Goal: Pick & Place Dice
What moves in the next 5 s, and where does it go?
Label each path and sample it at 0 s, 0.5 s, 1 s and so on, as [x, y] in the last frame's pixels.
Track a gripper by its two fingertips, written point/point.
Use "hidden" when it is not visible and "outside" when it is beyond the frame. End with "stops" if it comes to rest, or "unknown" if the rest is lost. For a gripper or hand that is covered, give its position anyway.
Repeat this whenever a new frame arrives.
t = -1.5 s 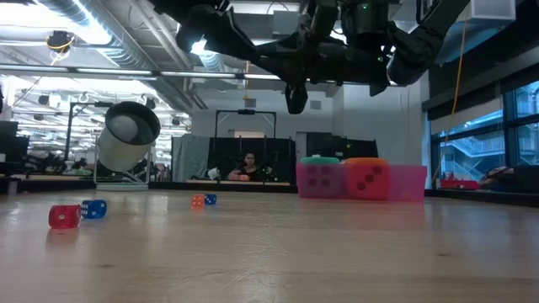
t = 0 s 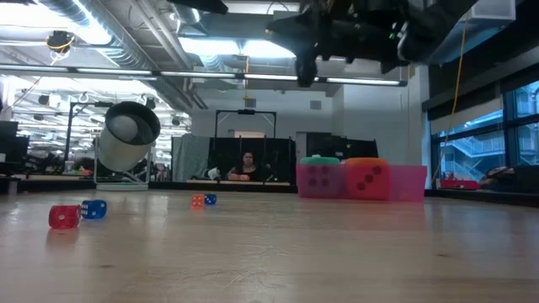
robot's left gripper: [225, 7]/[225, 7] [201, 28]/[200, 26] [181, 28]/[180, 21] [182, 61]/[182, 54] [185, 63]/[184, 56] [191, 72]/[190, 65] [192, 71]/[192, 64] [192, 72]/[192, 66] stops
robot's right gripper: [265, 28]/[264, 33] [313, 12]/[313, 16] [347, 36]/[347, 40] [373, 56]/[373, 60] [386, 91]/[388, 93] [393, 110]/[396, 111] [382, 136]/[384, 137] [388, 160]/[389, 160] [397, 182]/[398, 181] [402, 185]/[403, 185] [400, 185]/[401, 185]

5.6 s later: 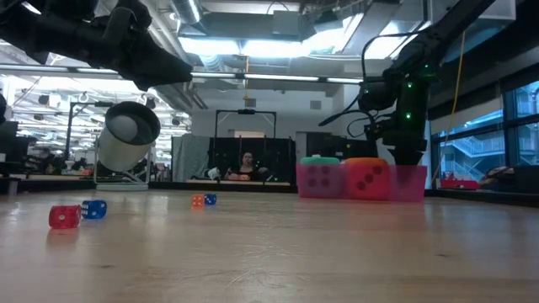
robot's left gripper: [191, 75]/[191, 69] [191, 76]/[191, 70] [190, 78]/[191, 73] [188, 84]/[188, 79] [174, 74]/[165, 60] [143, 79]/[129, 62] [102, 122]/[76, 118] [92, 182]/[57, 185] [108, 213]/[80, 221] [115, 222]/[90, 227] [94, 237]/[85, 239]
robot's right gripper: [400, 186]/[402, 185] [398, 181]/[402, 180] [360, 105]/[365, 111] [336, 12]/[333, 26] [345, 8]/[336, 26] [329, 11]/[320, 34] outside outside/[279, 29] outside/[260, 14] stops

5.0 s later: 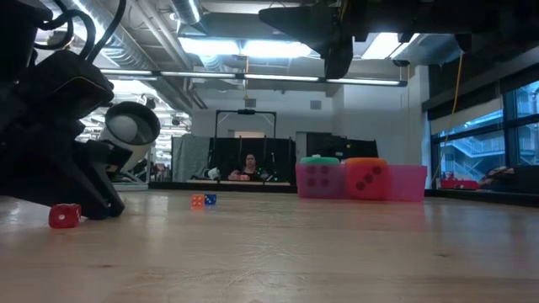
small blue die: [97, 210] [120, 182] [182, 91] [211, 50] [237, 60] [242, 58] [246, 55] [250, 53] [250, 51] [250, 49] [256, 40]
robot's left gripper: [94, 237]/[85, 239] [123, 192]/[117, 192] [189, 92]/[187, 92] [220, 48]/[219, 49] [246, 58]/[245, 60] [250, 49]/[249, 51] [255, 49]/[254, 51] [256, 48]/[255, 49] [255, 48]/[255, 50] [256, 46]/[255, 49] [253, 32]/[251, 36]
robot's right gripper: outside/[260, 15] outside/[259, 18] [241, 38]/[246, 68] [241, 29]/[239, 58] [246, 33]/[241, 62] [244, 40]/[241, 68] [244, 34]/[240, 63] [240, 25]/[236, 53] [239, 36]/[237, 53] [239, 40]/[237, 49] [239, 36]/[237, 45]

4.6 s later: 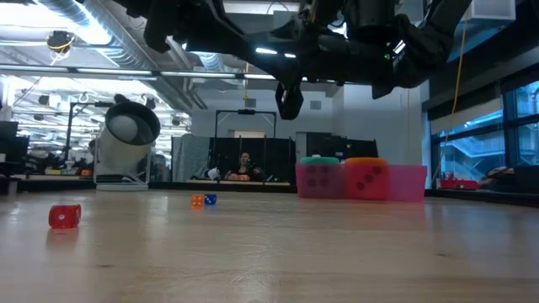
small blue die: [250, 49] [257, 37] [264, 26] [298, 20] [340, 19] [385, 22] [406, 24] [401, 47] [387, 69] [374, 93] [376, 123]
robot's left gripper: [257, 46]/[255, 49] [247, 20]/[247, 23] outside [199, 4]/[200, 2] [181, 19]/[180, 12] [175, 24]/[171, 14] [176, 27]/[172, 16] [176, 43]/[171, 34] [178, 50]/[172, 41] stops
robot's right gripper: [239, 41]/[237, 49] [239, 42]/[238, 50] [250, 23]/[248, 31] [304, 2]/[304, 8] [342, 14]/[343, 16] [380, 25]/[380, 28] [405, 18]/[402, 23] [397, 45]/[394, 49] [384, 71]/[384, 74] [369, 96]/[371, 98] [369, 128]/[371, 128]

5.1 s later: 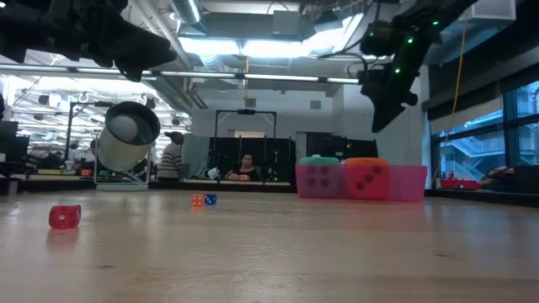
small blue die: [376, 128] [395, 157] [402, 164] [404, 171] [395, 180] [394, 189] stops
robot's left gripper: [177, 54]/[171, 46] [176, 56]/[171, 48] [176, 59]/[170, 52] [176, 59]/[170, 52] [176, 59]/[170, 52] [176, 59]/[170, 52] [176, 59]/[170, 51] [176, 59]/[170, 51] [177, 62]/[173, 54] [177, 63]/[174, 56] [178, 64]/[179, 56]
robot's right gripper: [373, 131]/[376, 131] [394, 161]/[395, 160] [397, 165]/[398, 165] [408, 174]/[408, 174] [396, 186]/[396, 186] [393, 191]/[394, 190] [393, 191]/[394, 190] [396, 184]/[397, 182] [388, 143]/[391, 143] [350, 51]/[353, 59] [359, 22]/[353, 35]

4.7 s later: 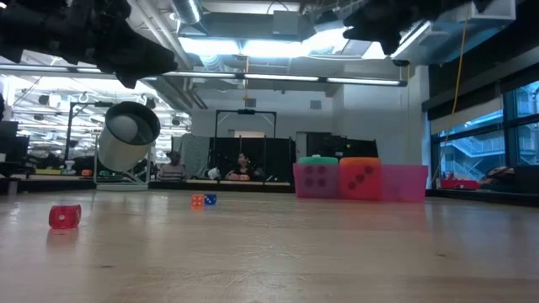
robot's left gripper: [177, 64]/[175, 57] [177, 64]/[179, 54] [179, 79]/[183, 67] [194, 79]/[199, 67] [210, 80]/[214, 68] [222, 69]/[225, 58] [216, 95]/[220, 93] [219, 129]/[220, 124] [199, 159]/[199, 160] [203, 162]/[201, 163] [209, 181]/[208, 184]
robot's right gripper: [344, 25]/[343, 36] [371, 22]/[362, 35] outside/[403, 18] [440, 5]/[415, 25] [420, 19]/[402, 34] [421, 10]/[403, 30] [389, 38]/[380, 53] [356, 68]/[352, 80] [347, 84]/[344, 96] [334, 70]/[331, 83] [334, 73]/[331, 86]

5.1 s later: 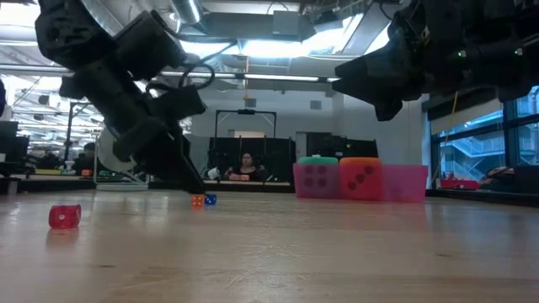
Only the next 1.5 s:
robot's left gripper: [209, 188]/[207, 191] [215, 200]/[214, 203] [212, 204]/[211, 206] [215, 202]/[215, 202]

